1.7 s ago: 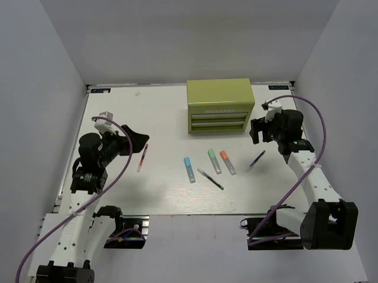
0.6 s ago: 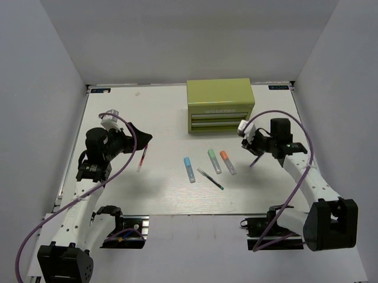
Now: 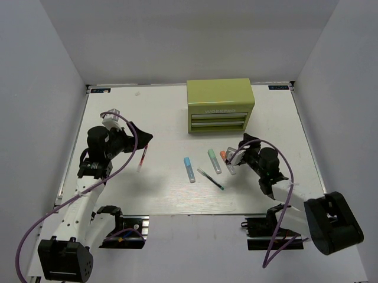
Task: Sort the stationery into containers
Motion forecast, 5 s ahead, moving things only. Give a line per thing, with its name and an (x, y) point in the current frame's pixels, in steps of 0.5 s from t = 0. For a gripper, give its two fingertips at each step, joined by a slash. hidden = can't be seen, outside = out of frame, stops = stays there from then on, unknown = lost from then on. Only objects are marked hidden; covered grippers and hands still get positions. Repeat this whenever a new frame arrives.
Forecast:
robot's left gripper: (137, 138)/(151, 135) (138, 140)/(152, 138) (139, 141)/(153, 138) (139, 141)/(153, 138) (139, 140)/(153, 138) (139, 140)/(153, 138) (139, 140)/(153, 138) (139, 140)/(153, 137) (138, 140)/(152, 138) (134, 154)/(148, 150) (135, 157)/(144, 154)
robot's right gripper: (239, 145)/(244, 134) (236, 147)/(236, 142) (230, 128)/(232, 121) (227, 120)/(229, 114) (226, 118)/(228, 112) (227, 115)/(227, 113) (228, 124)/(229, 123) (228, 132)/(230, 129) (228, 142)/(231, 132) (219, 128)/(225, 119) (219, 158)/(223, 151)

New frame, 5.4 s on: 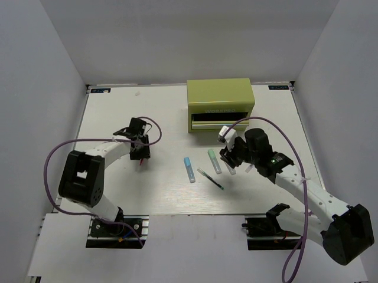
red pen: (142, 158) (144, 157) (173, 123) (203, 106) (212, 110) hidden hidden hidden hidden hidden hidden
green pen: (211, 179) (211, 179) (211, 179) (211, 179) (211, 179) (211, 179) (211, 179) (211, 179) (211, 179) (211, 177) (210, 163)
robot's left gripper: (139, 158)/(147, 157) (144, 157)/(144, 157) (172, 126)/(173, 126) (202, 108)/(203, 109) (214, 111)/(214, 111) (214, 109)/(214, 110) (212, 103)/(218, 113) (195, 112)/(209, 122) (165, 153)/(183, 155) (160, 158)/(178, 157) (160, 161)/(178, 159)
robot's right gripper: (220, 158)/(225, 150) (223, 161)/(230, 151) (227, 162)/(230, 157) (233, 158)/(233, 158) (235, 158)/(235, 158) (235, 160)/(237, 159) (234, 162)/(238, 157) (224, 180)/(226, 173) (212, 182)/(215, 172) (207, 178)/(211, 170) (209, 174)/(210, 173)

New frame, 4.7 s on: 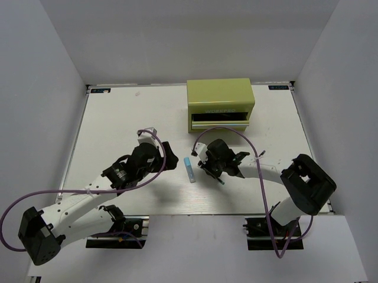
green pen: (212, 175) (209, 153) (213, 134) (217, 123) hidden hidden hidden hidden hidden hidden hidden
robot's left gripper: (159, 160)/(177, 158) (161, 162)/(179, 160) (164, 163)/(181, 161) (165, 162)/(182, 160) (166, 162)/(183, 160) (167, 163)/(184, 161) stops
robot's right gripper: (207, 173)/(209, 170) (208, 163)/(209, 163) (213, 127)/(213, 126) (214, 113)/(214, 112) (215, 116)/(215, 115) (217, 116)/(218, 111) (231, 135)/(231, 134) (245, 171)/(240, 157) (253, 167)/(249, 157) (257, 162)/(253, 155) (256, 164)/(254, 160)

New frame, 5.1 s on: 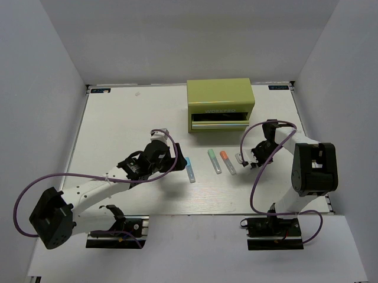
dark blue pen: (256, 161) (251, 156) (236, 122) (221, 114) hidden hidden hidden hidden hidden hidden hidden
robot's left gripper: (169, 163)/(186, 162) (169, 164)/(186, 163) (169, 164)/(186, 163) (169, 163)/(186, 162) (169, 163)/(186, 162) (169, 163)/(186, 162) (169, 163)/(186, 162) (169, 163)/(186, 162) (171, 160)/(188, 159) (199, 149)/(202, 148) (202, 141)/(211, 138)
robot's right gripper: (257, 167)/(255, 164) (251, 165)/(250, 164) (232, 118)/(232, 117) (217, 114)/(217, 112) (217, 119)/(217, 119) (216, 131)/(216, 131) (216, 119)/(216, 119) (217, 121)/(217, 121) (218, 139)/(219, 135) (225, 149)/(235, 136) (234, 152)/(237, 149)

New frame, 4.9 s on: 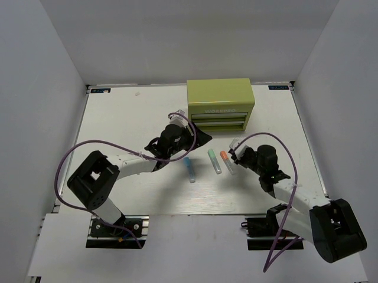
robot's left gripper: (203, 141)/(211, 137) (178, 153)/(190, 148) (169, 160)/(182, 154) (168, 160)/(181, 154) (167, 160)/(181, 154) (167, 160)/(181, 154) (167, 160)/(181, 154) (167, 160)/(180, 154) (167, 160)/(180, 154) (167, 160)/(180, 154) (181, 156)/(192, 151)
robot's right gripper: (234, 152)/(237, 148) (235, 149)/(238, 144) (230, 140)/(233, 133) (230, 139)/(232, 131) (230, 131)/(232, 123) (229, 127)/(232, 119) (228, 128)/(231, 121) (229, 123)/(230, 121) (230, 123)/(230, 123) (231, 134)/(231, 133) (239, 115)/(242, 112)

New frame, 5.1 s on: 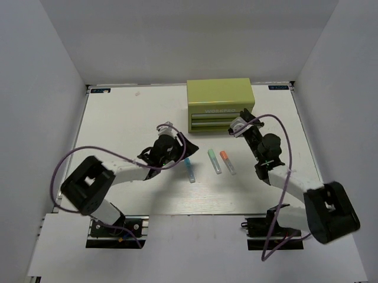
robot's left gripper: (189, 152)/(198, 147) (203, 133)/(210, 127) (206, 127)/(210, 122) (205, 125)/(208, 122) (204, 125)/(207, 120) (206, 122)/(207, 119) (206, 121)/(207, 119) (206, 124)/(207, 122) (207, 128)/(207, 125) (207, 133)/(208, 131) (207, 140)/(210, 133)
robot's right gripper: (241, 111)/(244, 109) (241, 127)/(243, 125) (244, 129)/(247, 127) (245, 129)/(249, 127) (241, 130)/(249, 124) (240, 126)/(248, 120) (234, 118)/(247, 109) (226, 104)/(239, 95) stops

